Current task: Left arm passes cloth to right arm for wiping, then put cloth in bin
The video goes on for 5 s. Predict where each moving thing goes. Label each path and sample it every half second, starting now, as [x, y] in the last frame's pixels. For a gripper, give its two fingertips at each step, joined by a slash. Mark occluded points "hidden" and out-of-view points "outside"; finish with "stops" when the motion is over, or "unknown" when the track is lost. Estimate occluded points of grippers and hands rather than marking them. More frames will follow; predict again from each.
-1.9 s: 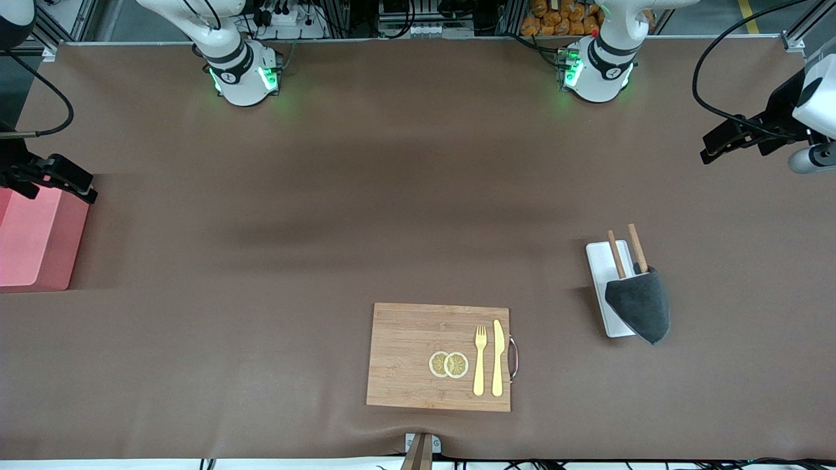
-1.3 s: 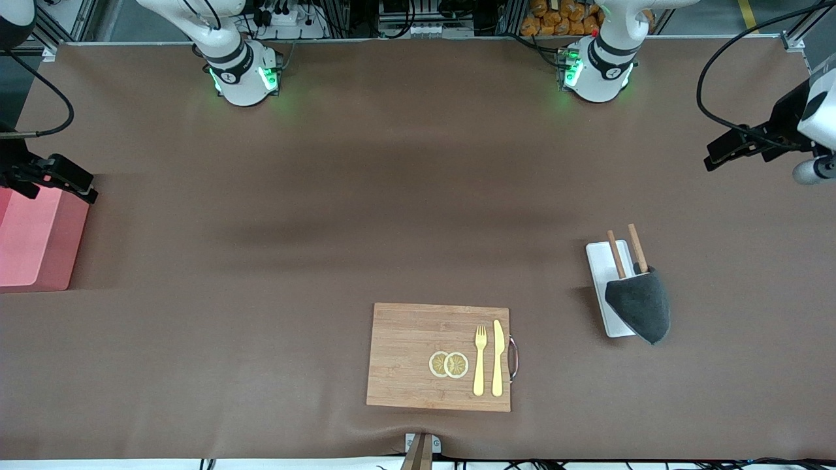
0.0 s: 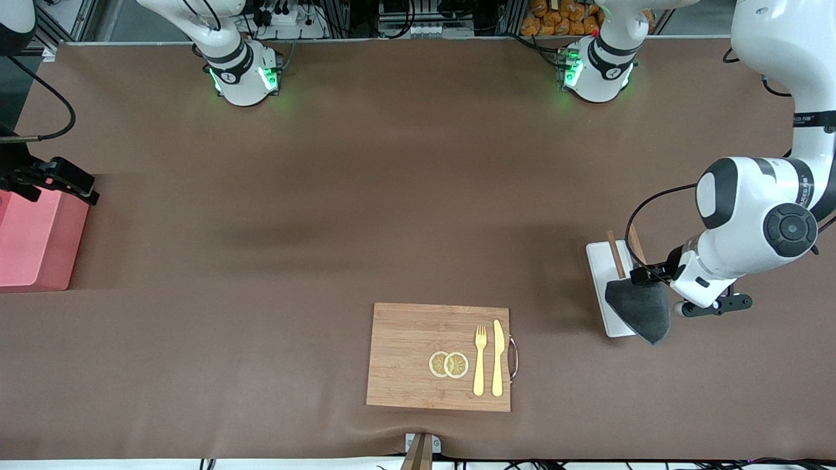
dark gray cloth: [639, 305] [639, 305] [639, 305] [624, 298] [553, 280] [462, 250] [386, 236] [344, 237] [347, 238] [343, 239] [328, 244]
robot's left gripper: [636, 280]/[675, 274] [636, 278]/[664, 274] [647, 277]/[649, 276] [636, 274]/[637, 274] [568, 262]/[569, 262] [459, 223]/[460, 223] [368, 210]/[369, 210] [327, 221]/[329, 220] [323, 224]/[324, 223] [321, 228]/[326, 224] [347, 244]/[368, 220]
robot's right gripper: [41, 197]/[94, 201] [38, 201]/[91, 204] [53, 195]/[101, 206] [87, 186]/[128, 202] [177, 179]/[207, 209] [267, 184]/[286, 221] [303, 200]/[318, 239] [324, 202]/[339, 240] [318, 213]/[333, 247] [330, 226]/[333, 233] [320, 232]/[321, 234]

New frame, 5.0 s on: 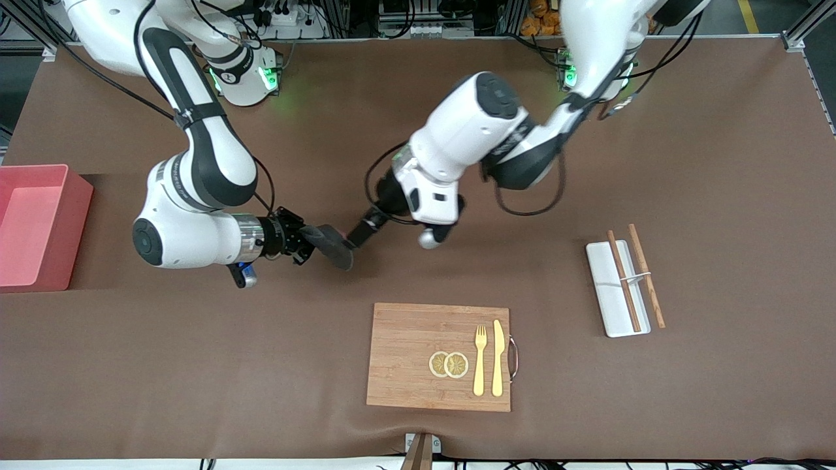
dark gray cloth: [328, 244] [292, 256] [293, 251] [222, 251] [126, 258] [141, 266] [199, 262] [274, 251] [264, 248] [143, 239] [41, 218]
robot's left gripper: [351, 245]/[372, 220] [455, 265]/[484, 236] [554, 258]/[593, 236] [638, 237]/[686, 225] [692, 210]/[744, 202] [716, 182]/[769, 173] [714, 182]/[768, 173] [709, 184]/[762, 175] [709, 184]/[761, 175] [707, 185]/[760, 176] [703, 186]/[755, 178]
robot's right gripper: [319, 232]/[320, 234] [279, 247]/[280, 249] [279, 244]/[281, 245] [208, 252]/[209, 253] [84, 264]/[86, 264] [122, 272]/[124, 272] [185, 264]/[187, 266] [263, 251]/[265, 252] [267, 246]/[269, 248] [123, 246]/[125, 247] outside

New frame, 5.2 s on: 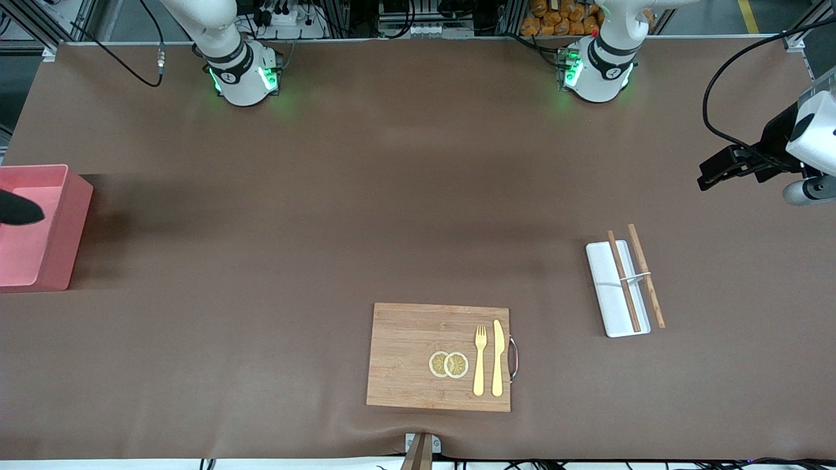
dark gray cloth: [12, 209] [15, 228] [18, 243] stops
robot's right gripper: outside outside outside outside [10, 231]/[52, 237] [97, 216]/[137, 228] [99, 167]/[142, 180] [114, 170]/[154, 185] [95, 188]/[139, 204] [86, 197]/[131, 213] [88, 197]/[134, 213]

